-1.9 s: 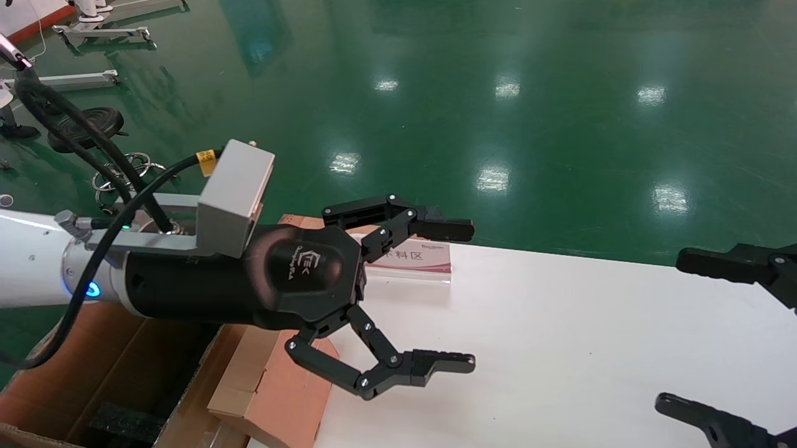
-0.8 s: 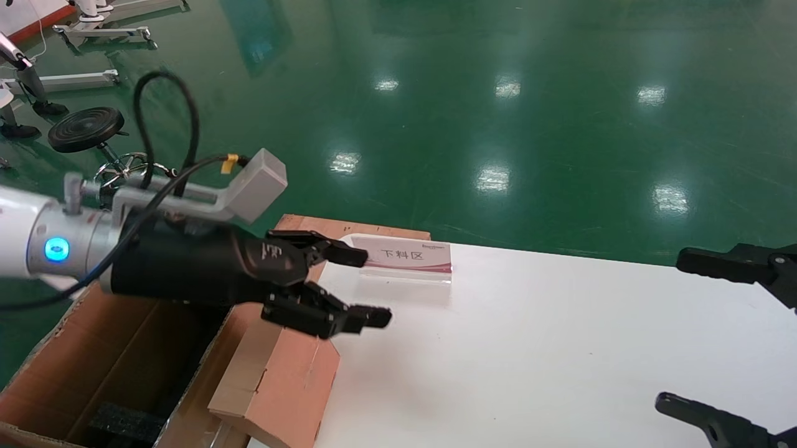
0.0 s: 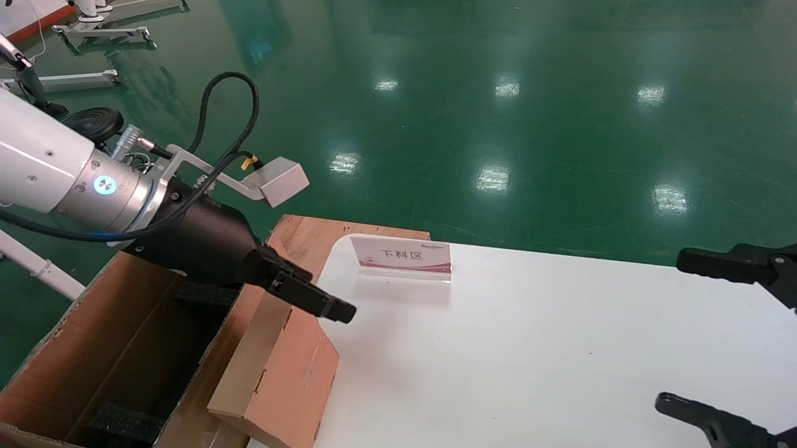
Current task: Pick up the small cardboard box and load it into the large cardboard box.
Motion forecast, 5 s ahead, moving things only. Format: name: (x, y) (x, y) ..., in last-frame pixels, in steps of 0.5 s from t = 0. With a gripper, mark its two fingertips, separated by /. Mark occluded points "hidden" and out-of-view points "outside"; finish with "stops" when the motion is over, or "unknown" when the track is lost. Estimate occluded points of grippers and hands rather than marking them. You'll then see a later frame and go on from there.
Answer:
small cardboard box: (275, 371) (275, 371) (275, 371) (275, 371) (275, 371) (275, 371) (273, 369) (271, 367) (279, 318) (262, 190) (196, 155)
robot's left gripper: (354, 315)/(324, 280) (318, 339)/(284, 305) (292, 338)/(256, 305) (294, 357)/(259, 325) (287, 370)/(252, 339) (285, 374)/(250, 342) (285, 373)/(253, 344) (282, 369)/(261, 350) (286, 326)/(279, 320) (280, 186)/(275, 182) (199, 134)/(192, 129)

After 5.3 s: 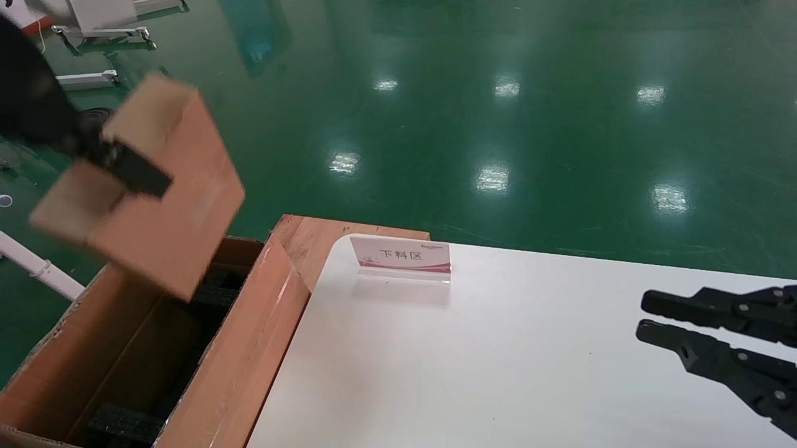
small cardboard box: (143, 189) (127, 234) (111, 278) (103, 311) (100, 336) (97, 361) (77, 362) (65, 352) (54, 341) (54, 339) (68, 327)
robot's left gripper: (170, 203)/(163, 198) (141, 259)/(133, 256) (131, 280)/(124, 278) (123, 319)/(117, 316) (117, 338)/(112, 335) (104, 353)/(99, 350) (88, 348)/(84, 345) (74, 340)/(70, 336) (61, 331)/(57, 327) (60, 327)/(56, 323) (65, 325)/(60, 321)

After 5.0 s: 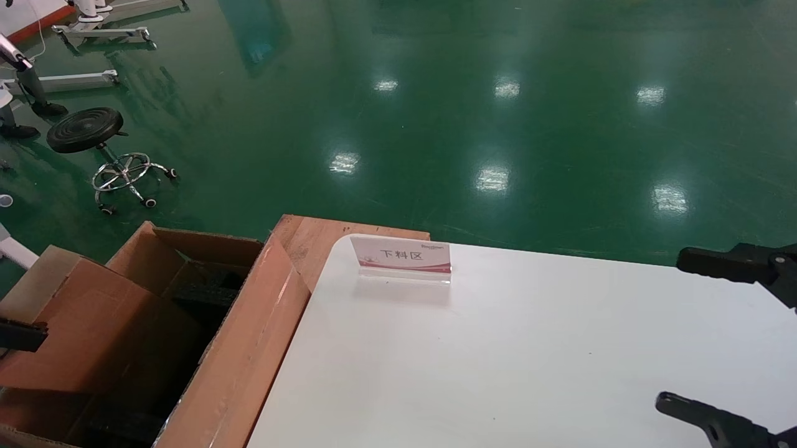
small cardboard box: (68, 327) (77, 329) (85, 330) (87, 334) (89, 338) (110, 349) (170, 380) stops
robot's left gripper: (65, 325)/(60, 321) (77, 322)/(73, 319) (88, 325)/(84, 323) (88, 332)/(84, 329) (88, 334)/(82, 331) (92, 336)/(75, 325) (99, 331)/(69, 311) (156, 253)/(130, 217) (219, 207)/(196, 166) (295, 218)/(279, 173) (379, 250)/(370, 193)

